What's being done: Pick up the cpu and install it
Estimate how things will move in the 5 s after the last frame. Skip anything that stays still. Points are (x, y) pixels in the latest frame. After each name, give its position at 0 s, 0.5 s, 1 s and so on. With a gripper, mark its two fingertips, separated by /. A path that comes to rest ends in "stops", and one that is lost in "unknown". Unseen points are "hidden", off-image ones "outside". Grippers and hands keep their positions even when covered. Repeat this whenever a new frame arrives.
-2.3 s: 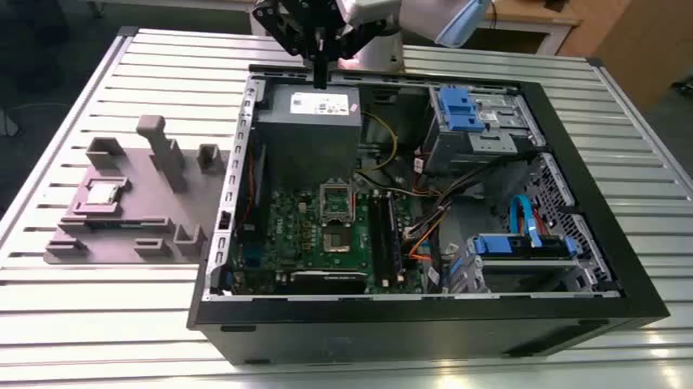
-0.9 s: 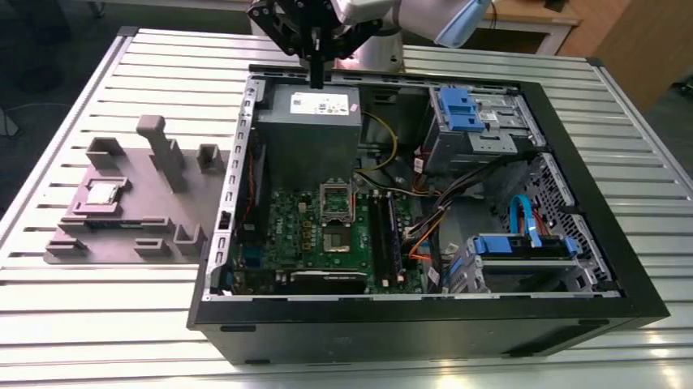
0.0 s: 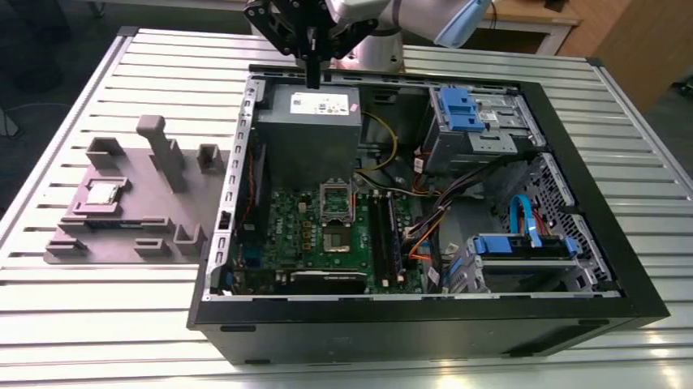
gripper: (315, 87)/(314, 87) (314, 87)/(313, 87) (312, 87)/(312, 87) (311, 87)/(311, 87) (310, 87)/(310, 87) (308, 87)/(307, 87) (304, 87)/(304, 86) (301, 86)/(301, 86) (297, 86)/(297, 86) stops

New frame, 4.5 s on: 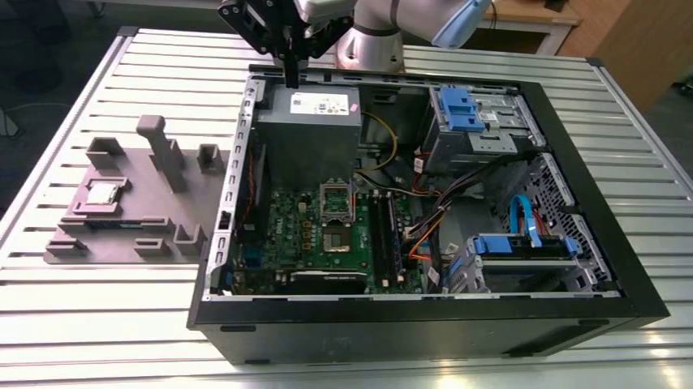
gripper: (294, 87)/(294, 87) (292, 87)/(291, 87) (289, 87)/(289, 87) (288, 87)/(287, 87) (286, 87)/(286, 87) (285, 87)/(285, 87) (284, 87)/(283, 87) (282, 87)/(281, 87) (279, 87)/(279, 87) stops

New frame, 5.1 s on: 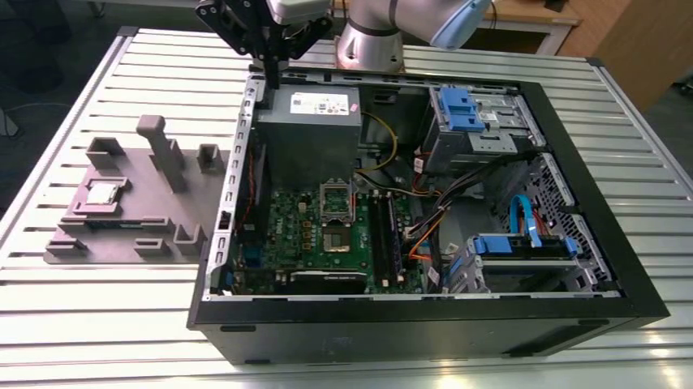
gripper: (275, 88)/(275, 88) (273, 88)/(273, 88) (271, 88)/(271, 88) (269, 88)/(269, 88) (267, 88)/(267, 88) (265, 88)/(265, 88) (261, 89)/(260, 89) (256, 89)/(256, 89) (253, 89)/(252, 89) (248, 89)/(247, 89) (241, 89)/(241, 89)

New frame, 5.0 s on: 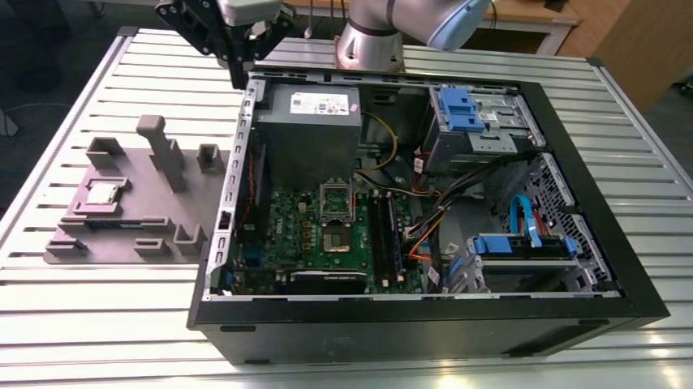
gripper: (241, 89)/(241, 89) (239, 89)/(239, 89) (238, 89)/(238, 89) (237, 89)/(237, 89) (235, 89)/(235, 89) (234, 89)/(234, 89) (232, 89)/(232, 89) (231, 90)/(231, 90) stops

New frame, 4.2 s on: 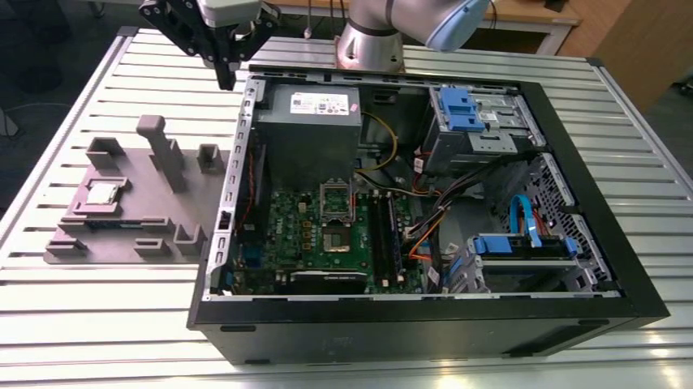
gripper: (229, 90)/(229, 90) (228, 90)/(228, 90) (226, 90)/(226, 90) (224, 90)/(224, 90) (223, 90)/(223, 90) (221, 91)/(221, 91) (217, 91)/(217, 91) (213, 91)/(213, 91) (211, 91)/(210, 91) stops

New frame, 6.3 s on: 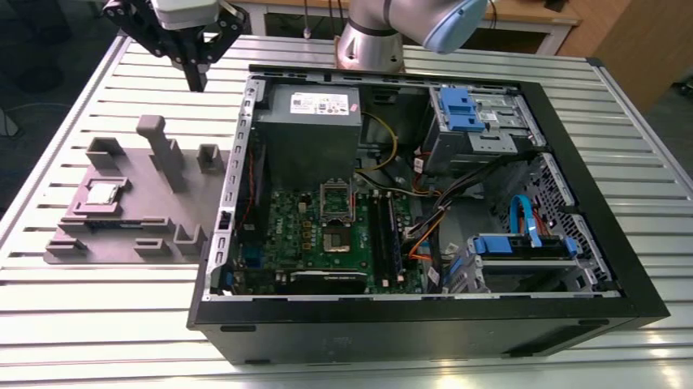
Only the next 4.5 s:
gripper: (199, 92)/(199, 92) (197, 92)/(197, 92) (194, 93)/(194, 93) (192, 93)/(192, 93) (190, 93)/(190, 93) (188, 93)/(188, 93) (186, 94)/(186, 94) (184, 94)/(184, 94) stops

